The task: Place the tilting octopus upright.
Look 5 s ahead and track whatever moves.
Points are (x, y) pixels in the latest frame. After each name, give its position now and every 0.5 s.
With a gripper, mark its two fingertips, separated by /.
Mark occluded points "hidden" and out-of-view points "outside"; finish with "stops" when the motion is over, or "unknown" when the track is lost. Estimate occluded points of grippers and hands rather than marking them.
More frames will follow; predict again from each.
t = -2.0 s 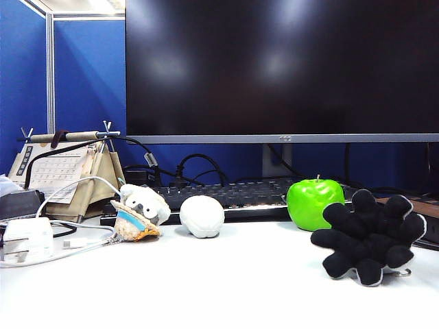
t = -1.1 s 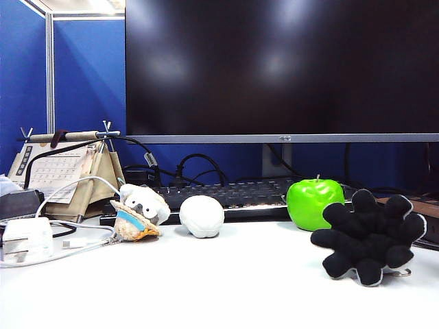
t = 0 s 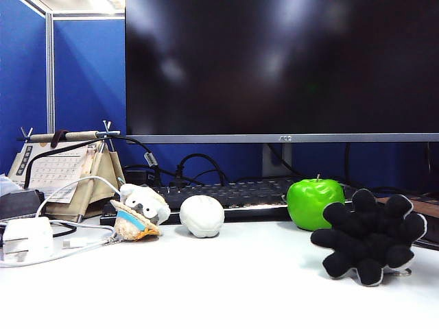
grey and black octopus plush: (368, 237) (368, 237) (368, 237) (368, 237) (368, 237) (368, 237) (368, 237) (366, 236) (357, 233) (381, 226) (386, 162)
robot's left gripper: outside outside outside (174, 30)/(177, 27) (180, 44)/(188, 34) (192, 27)/(199, 13) stops
robot's right gripper: outside (395, 70)/(397, 71) (383, 136)/(391, 139) (383, 159)/(400, 166) (385, 169)/(417, 182) (389, 175)/(421, 188) (382, 197)/(414, 211) (378, 214)/(407, 227) (381, 218)/(385, 220) (413, 225)/(417, 226) (409, 154)/(412, 154)

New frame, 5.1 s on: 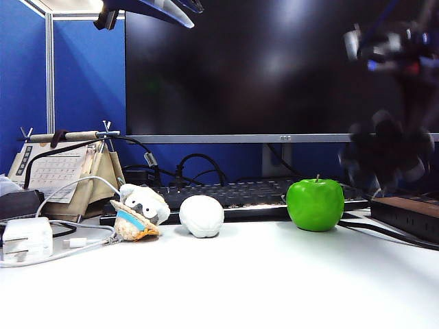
grey and black octopus plush: (386, 152) (342, 139) (327, 184) (343, 219) (345, 222) (347, 225) (354, 227) (353, 230) (348, 238) stops
robot's left gripper: (194, 26)/(201, 12) (195, 25)/(202, 11) (190, 28)/(198, 14) (190, 28)/(198, 14) (190, 28)/(197, 14) (190, 28)/(197, 14) (190, 28)/(197, 14) (190, 28)/(197, 14) (189, 28)/(197, 14) (193, 19)/(200, 4) outside
robot's right gripper: (405, 140)/(408, 140) (353, 100)/(355, 98) (340, 178)/(341, 175) (356, 202)/(358, 199) (364, 214)/(365, 211) (361, 226)/(363, 223) (365, 246)/(383, 217) (359, 254)/(379, 226) (354, 214)/(380, 187) (353, 73)/(355, 72) outside

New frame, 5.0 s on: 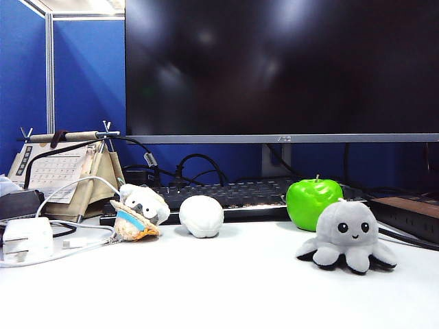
robot's right gripper: outside outside outside outside (362, 78)/(364, 77) (363, 82)/(365, 82) stops

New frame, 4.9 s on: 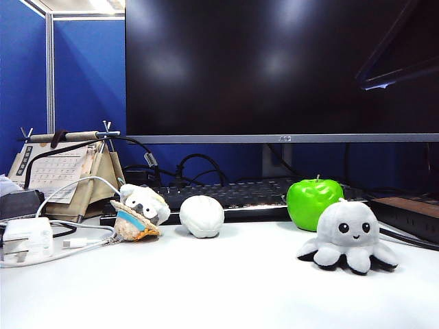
robot's right gripper: (363, 82)/(365, 82) (363, 82)/(365, 82) (363, 82)/(365, 82) (363, 82)/(365, 82) (401, 59)/(403, 59) outside outside outside outside outside outside

